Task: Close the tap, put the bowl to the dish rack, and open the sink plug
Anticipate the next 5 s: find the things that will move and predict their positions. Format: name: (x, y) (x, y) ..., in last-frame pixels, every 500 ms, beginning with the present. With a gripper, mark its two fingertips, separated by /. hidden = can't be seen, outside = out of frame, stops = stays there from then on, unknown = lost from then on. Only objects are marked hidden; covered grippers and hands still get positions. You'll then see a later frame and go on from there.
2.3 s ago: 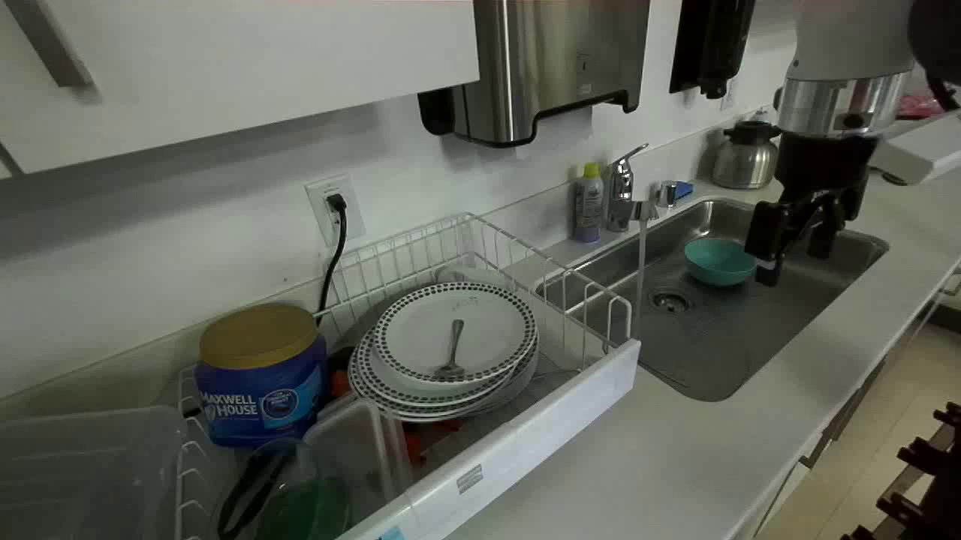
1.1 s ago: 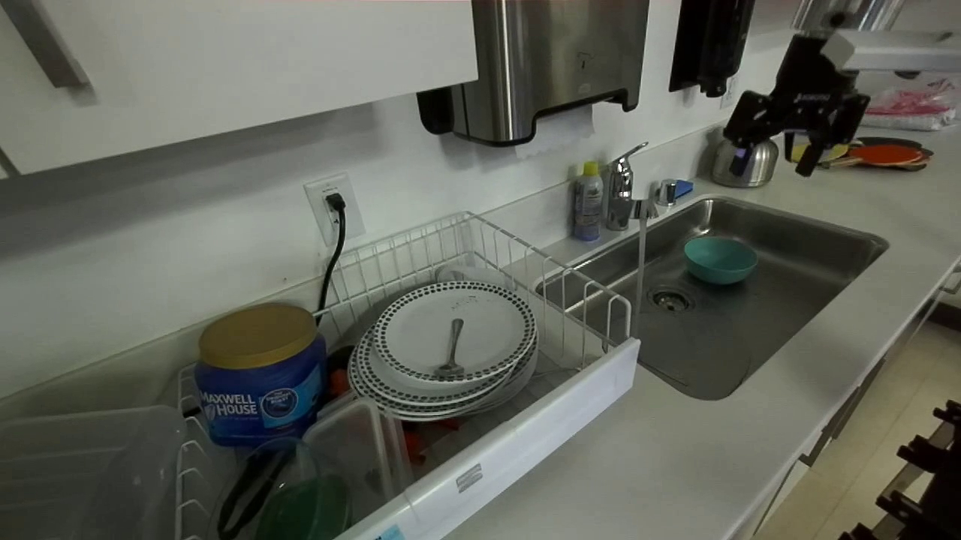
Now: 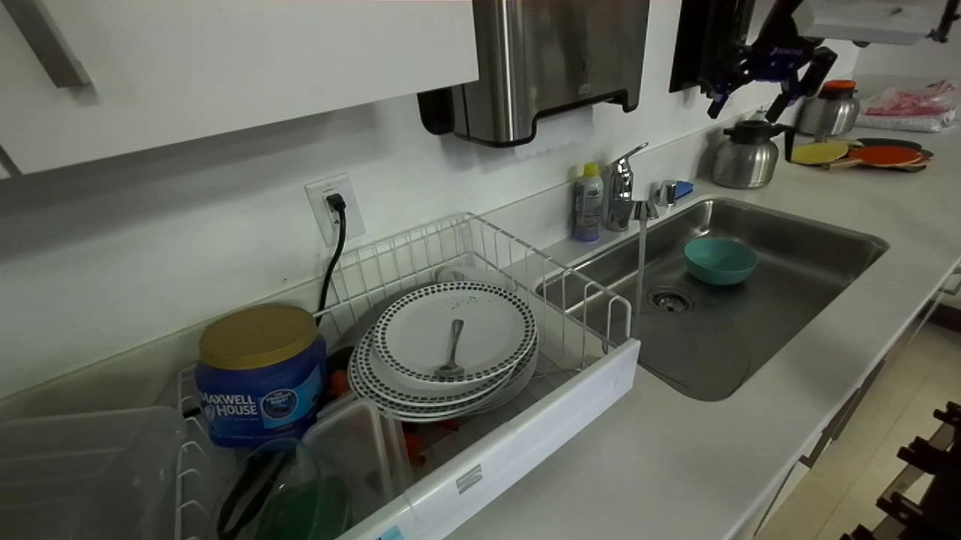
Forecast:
gripper: (766, 119)/(713, 115) (743, 105)/(696, 106) (743, 102)/(696, 103) (727, 80)/(686, 87) (695, 85)/(666, 94) (666, 104)/(656, 106) (658, 112)/(658, 112) (652, 121)/(652, 121) (641, 130)/(641, 130) (638, 135)/(637, 135) (640, 141)/(640, 141)

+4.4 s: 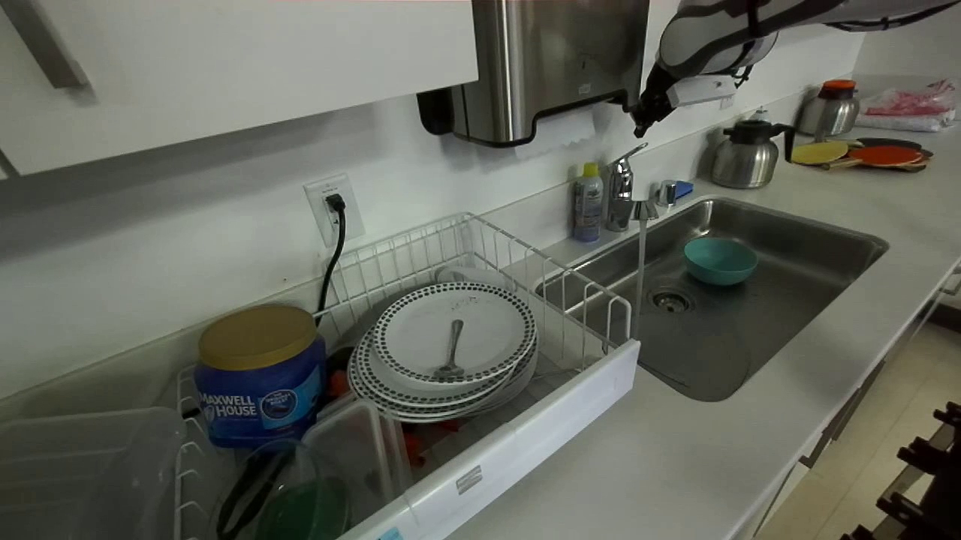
gripper: (637, 134)/(637, 134) (640, 140)/(640, 140) (642, 146)/(642, 146) (643, 159)/(643, 159) (644, 159)/(644, 159) (668, 142)/(668, 142) (692, 156)/(691, 156) (694, 190)/(691, 192) (722, 210)/(708, 221) (724, 212)/(706, 226) (723, 221)/(705, 235)

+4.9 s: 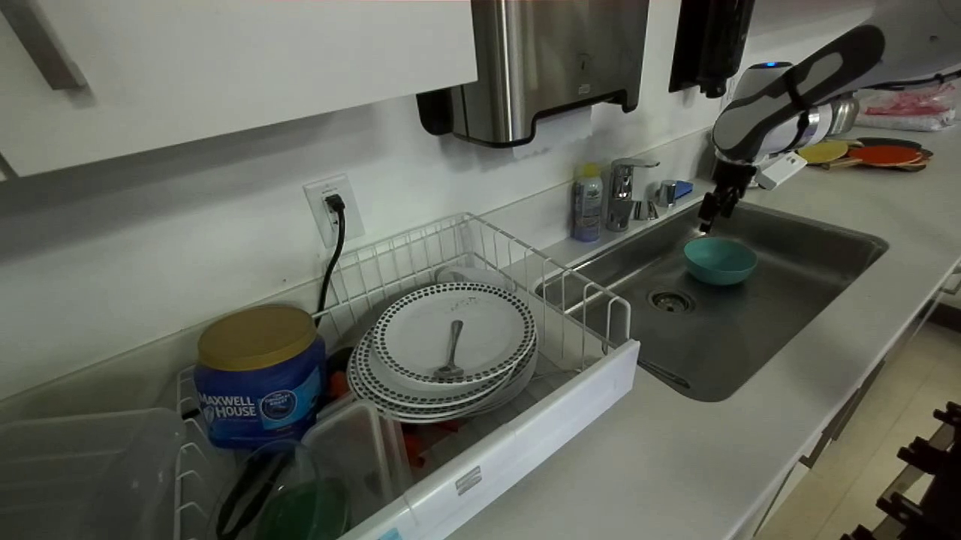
teal bowl: (721, 261) (721, 261) (721, 261) (721, 261) (718, 260) (715, 256) (732, 252) (749, 249) (756, 243) (755, 235) (752, 216)
gripper: (724, 216)/(705, 230) (720, 236)/(702, 250) (712, 252)/(694, 267) (706, 258)/(687, 273) (697, 266)/(688, 273) (693, 265)/(692, 265) (706, 261)/(705, 262) (735, 257)/(735, 257) (770, 258)/(770, 259) (771, 257)/(771, 258) (770, 223)/(771, 224)

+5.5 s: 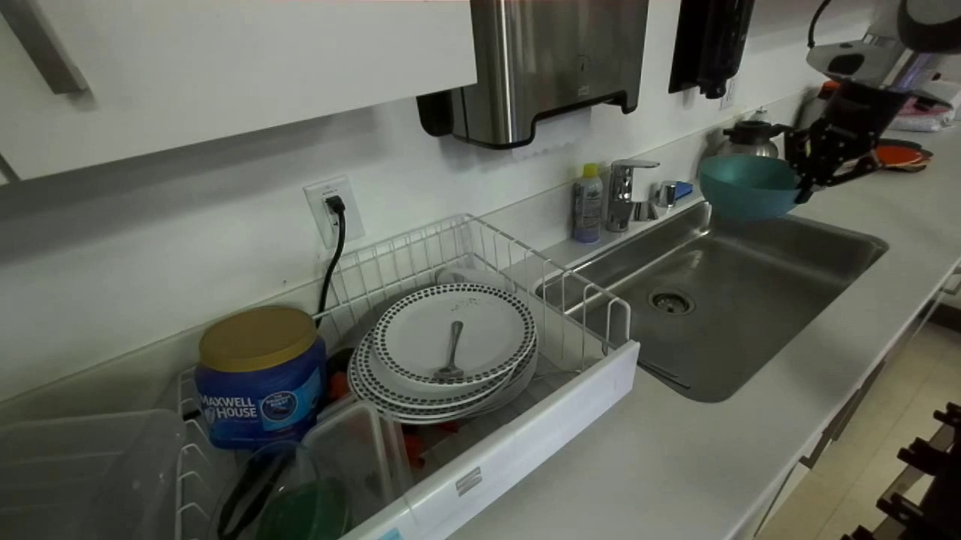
teal bowl: (749, 186) (731, 185) (728, 187) (688, 197) (649, 207) (609, 230) (582, 248) (539, 263) (489, 263) (471, 282) (472, 306)
gripper: (795, 198)/(798, 200) (784, 196)/(787, 197) (782, 199)/(785, 200) (748, 212)/(751, 213) (706, 215)/(709, 216) (654, 241)/(656, 241) (647, 244)/(650, 244) (601, 267)/(604, 268) (543, 266)/(546, 267) (524, 283)/(526, 283) (523, 311)/(526, 311)

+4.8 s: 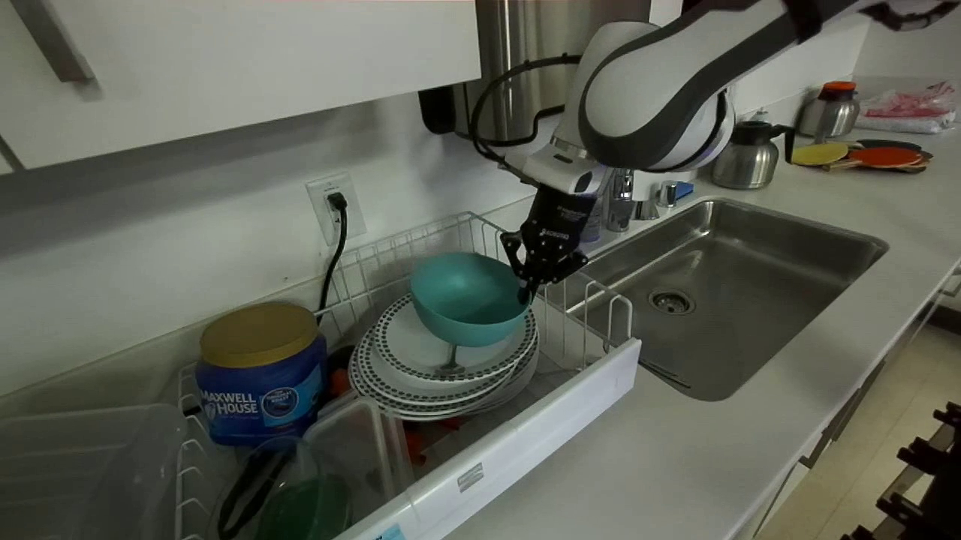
teal bowl: (470, 299) (474, 318) stops
gripper: (522, 300)/(524, 300) (527, 318)/(530, 318) (498, 311)/(525, 310) (515, 276)/(578, 273) (567, 218)/(635, 224) (628, 207)/(698, 218) (642, 230)/(711, 243) (655, 211)/(721, 228) (720, 207)/(778, 227) (735, 213)/(789, 235) (730, 215)/(761, 241)

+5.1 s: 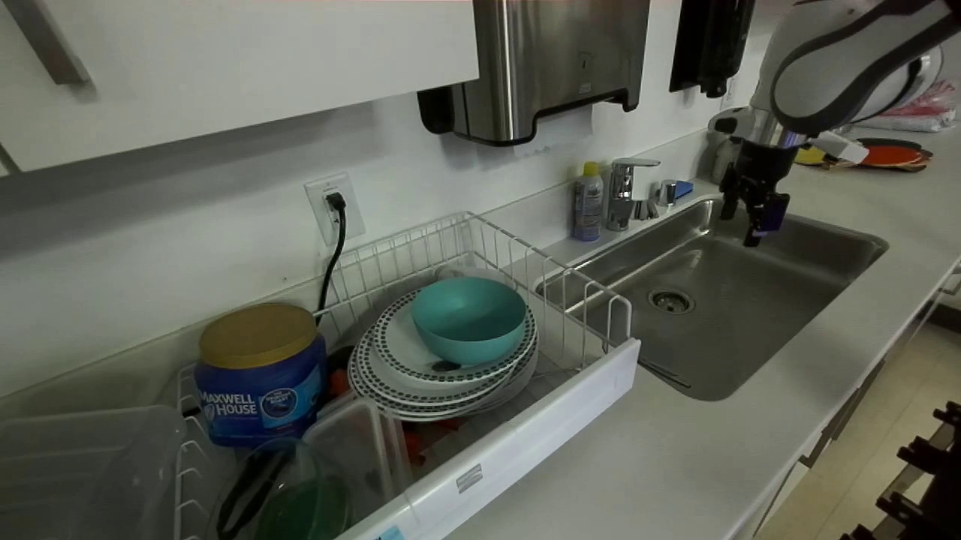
gripper: (726, 219)/(750, 245) (706, 236)/(706, 260) (703, 241)/(691, 263) (702, 243)/(691, 264) (704, 255)/(691, 276) (700, 265)/(688, 287) (689, 273)/(679, 294) (680, 282)/(673, 300) (678, 290)/(673, 303) (677, 295)/(672, 307) (674, 297)/(670, 307)

